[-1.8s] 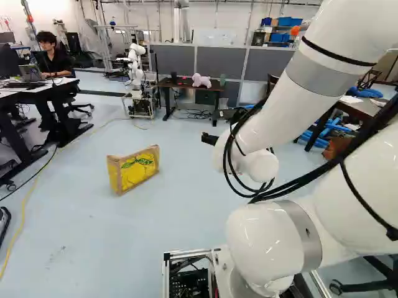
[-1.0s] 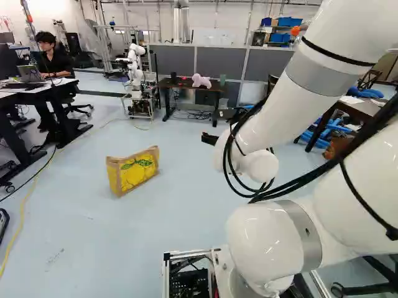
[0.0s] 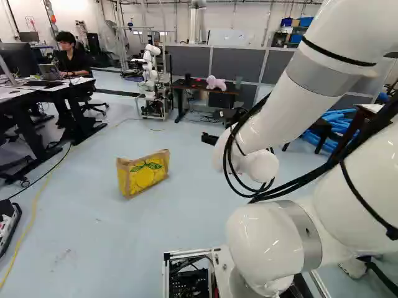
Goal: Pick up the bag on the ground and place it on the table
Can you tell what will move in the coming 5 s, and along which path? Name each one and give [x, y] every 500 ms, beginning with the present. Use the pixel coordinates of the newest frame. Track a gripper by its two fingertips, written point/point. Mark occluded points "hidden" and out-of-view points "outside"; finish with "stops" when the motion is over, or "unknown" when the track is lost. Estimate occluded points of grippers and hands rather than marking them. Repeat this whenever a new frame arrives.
yellow lemon-print tote bag: [143, 173] [154, 177] [166, 180] [176, 185] [182, 193] [187, 202] [192, 212] [196, 219] stops
black robot gripper: [224, 156]/[246, 160] [224, 156]/[246, 160] [224, 156]/[246, 160] [224, 156]/[246, 160] [224, 156]/[246, 160] [224, 156]/[246, 160] [224, 156]/[246, 160] [224, 156]/[246, 159] [222, 154]/[244, 157] [219, 152]/[240, 156] [214, 150]/[234, 153]

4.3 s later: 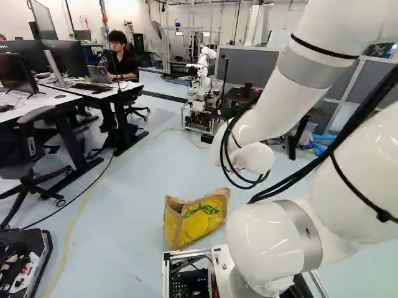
black robot gripper: [221, 153]/[243, 156] [216, 151]/[236, 154] [211, 150]/[231, 153] [208, 151]/[226, 155] [206, 155]/[223, 159] [205, 160]/[222, 166] [203, 166]/[220, 175] [202, 173]/[217, 184] [201, 181]/[215, 191] [201, 186]/[212, 197] [200, 190]/[211, 201]

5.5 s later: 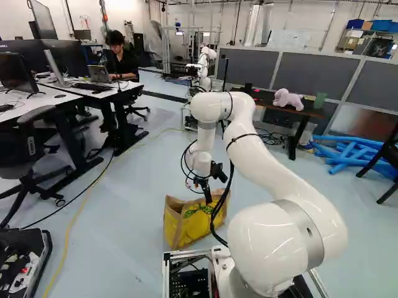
yellow lemon-print tote bag: [196, 219] [196, 219] [196, 219] [195, 218] [194, 217] [193, 216] [193, 214] [193, 211] stops
black robot gripper: [198, 194]/[209, 204] [197, 197]/[208, 206] [197, 200]/[207, 209] [197, 201]/[205, 209] [198, 203]/[203, 207] [198, 204]/[200, 206] [198, 202]/[200, 204] [198, 200]/[200, 201] [199, 198]/[200, 199] stops

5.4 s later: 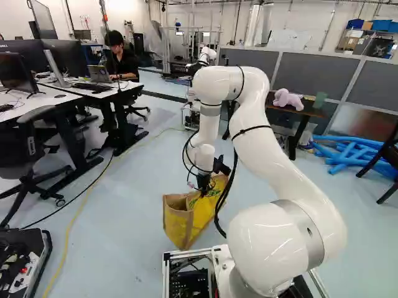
yellow lemon-print tote bag: [194, 210] [197, 211] [199, 212] [201, 211] [201, 207] [202, 202] [202, 196] [203, 191] [204, 188] [206, 184] [211, 181]
black robot gripper: [201, 196]/[202, 197] [204, 197]/[205, 199] [208, 199]/[209, 200] [210, 197]/[211, 199] [210, 192]/[211, 193] [211, 186]/[213, 187] [211, 179]/[213, 181] [212, 174]/[214, 175] [213, 168]/[215, 170] [215, 163]/[217, 164] [220, 160]/[222, 161]

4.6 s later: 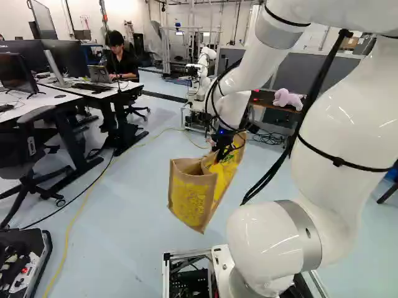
yellow lemon-print tote bag: [206, 184] [212, 181] [216, 176] [220, 168] [222, 160] [225, 152] [228, 143] [230, 134] [232, 131] stops
black robot gripper: [215, 162]/[217, 163] [221, 160]/[223, 161] [226, 155]/[228, 156] [230, 148]/[231, 149] [233, 138]/[235, 140] [238, 128]/[240, 129] [242, 116]/[244, 117] [245, 104]/[247, 105] [246, 99]/[249, 100] stops

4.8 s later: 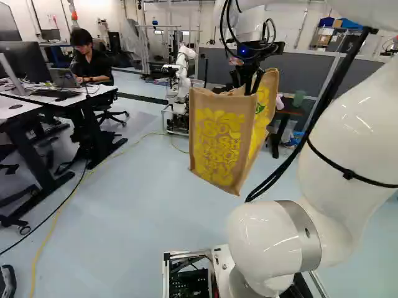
yellow lemon-print tote bag: [232, 131] [232, 131] [232, 131] [231, 130] [231, 130] [231, 130] [231, 130] [231, 129] [232, 130] [233, 120] [236, 110]
black robot gripper: [247, 99]/[249, 100] [247, 99]/[249, 100] [247, 99]/[249, 100] [247, 99]/[249, 100] [247, 99]/[249, 100] [247, 99]/[249, 100] [247, 99]/[249, 100] [247, 99]/[249, 100] [247, 98]/[249, 99] [249, 88]/[251, 89] [253, 75]/[256, 76]

